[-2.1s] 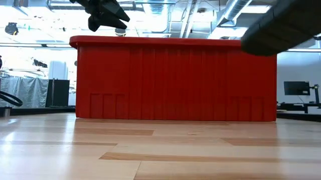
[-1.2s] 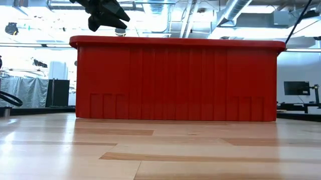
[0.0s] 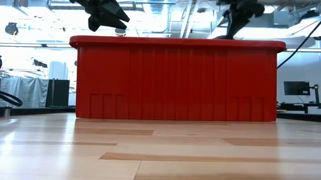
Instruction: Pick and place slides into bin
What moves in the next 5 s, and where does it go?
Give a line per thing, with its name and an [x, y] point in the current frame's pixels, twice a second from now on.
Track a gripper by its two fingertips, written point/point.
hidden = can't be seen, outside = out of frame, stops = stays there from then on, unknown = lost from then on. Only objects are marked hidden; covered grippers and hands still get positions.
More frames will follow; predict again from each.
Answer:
robot's right gripper: [227, 39]/[227, 39] [229, 57]/[229, 57] [232, 64]/[232, 64] [230, 63]/[230, 63] [229, 63]/[229, 63] [229, 63]/[229, 63] [231, 64]/[231, 64] [234, 64]/[234, 64] [234, 65]/[234, 65] [235, 77]/[235, 77] [238, 88]/[238, 89]

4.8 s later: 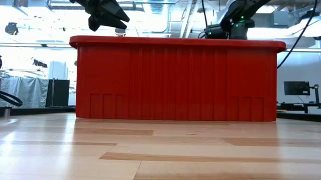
robot's left gripper: [127, 27]/[129, 22] [127, 27]/[129, 21] [127, 28]/[129, 22] [127, 28]/[129, 22] [128, 21]/[131, 16] [122, 26]/[124, 23] [122, 17]/[125, 14] stops
robot's right gripper: [235, 87]/[235, 87] [239, 86]/[236, 87] [236, 74]/[232, 76] [215, 29]/[214, 30] [225, 23]/[223, 24] [227, 24]/[225, 26] [232, 12]/[230, 15] [231, 12]/[228, 15] [221, 33]/[219, 34] [213, 46]/[213, 46] [205, 57]/[205, 57]

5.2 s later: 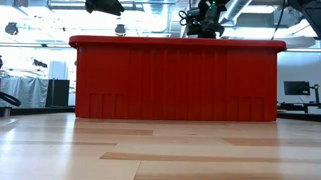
robot's left gripper: [121, 15]/[124, 12] [124, 11]/[126, 8] outside outside outside outside outside outside outside outside [130, 4]/[133, 2]
robot's right gripper: [202, 59]/[202, 59] [198, 60]/[198, 60] [195, 58]/[195, 58] [190, 69]/[190, 69] [180, 87]/[180, 87] [178, 91]/[178, 91] [181, 94]/[181, 94] [192, 94]/[192, 94] [199, 94]/[199, 94] [180, 82]/[180, 82] [169, 62]/[169, 62]

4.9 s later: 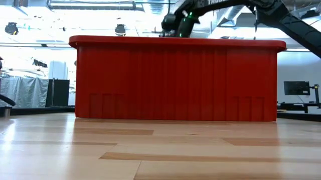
robot's left gripper: outside [149, 28]/[151, 26] [160, 59]/[160, 59] [155, 79]/[153, 78] [163, 78]/[162, 79] [164, 77]/[164, 78] [164, 78]/[164, 78] [160, 80]/[160, 80] [162, 90]/[162, 90] [157, 97]/[157, 97] [142, 99]/[142, 99]
robot's right gripper: [172, 71]/[172, 71] [181, 27]/[181, 27] [194, 16]/[194, 16] [199, 21]/[199, 21] stops

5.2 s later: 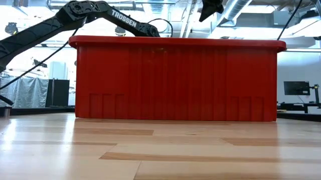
red plastic bin: [177, 78] [177, 78] [177, 78] [177, 78] [177, 78] [170, 78] stops
robot's left gripper: [138, 99]/[138, 99] [161, 82]/[161, 82] [172, 85]/[172, 85] [169, 98]/[169, 98] [163, 103]/[163, 103] [156, 104]/[156, 104] [148, 103]/[148, 103] [150, 97]/[150, 97] [172, 84]/[172, 84] [170, 84]/[170, 84] [152, 29]/[152, 29]
robot's right gripper: [200, 21]/[200, 21] [200, 22]/[200, 22] [201, 22]/[201, 22] [201, 22]/[201, 22] [202, 23]/[202, 23] [202, 23]/[202, 23] [203, 23]/[203, 23] [203, 23]/[203, 23] [203, 24]/[203, 24] [206, 25]/[206, 25] [197, 36]/[197, 36]

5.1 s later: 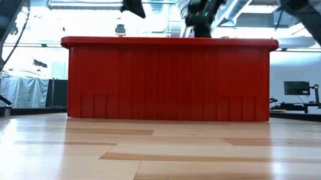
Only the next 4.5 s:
robot's left gripper: [146, 20]/[146, 20] outside outside outside outside outside outside stops
robot's right gripper: [194, 45]/[194, 45] [191, 70]/[191, 70] [198, 84]/[198, 84] [196, 94]/[196, 94] [201, 95]/[201, 95] [195, 90]/[195, 90] [198, 93]/[198, 93] [207, 98]/[207, 98] [208, 97]/[208, 97] [196, 86]/[196, 86]

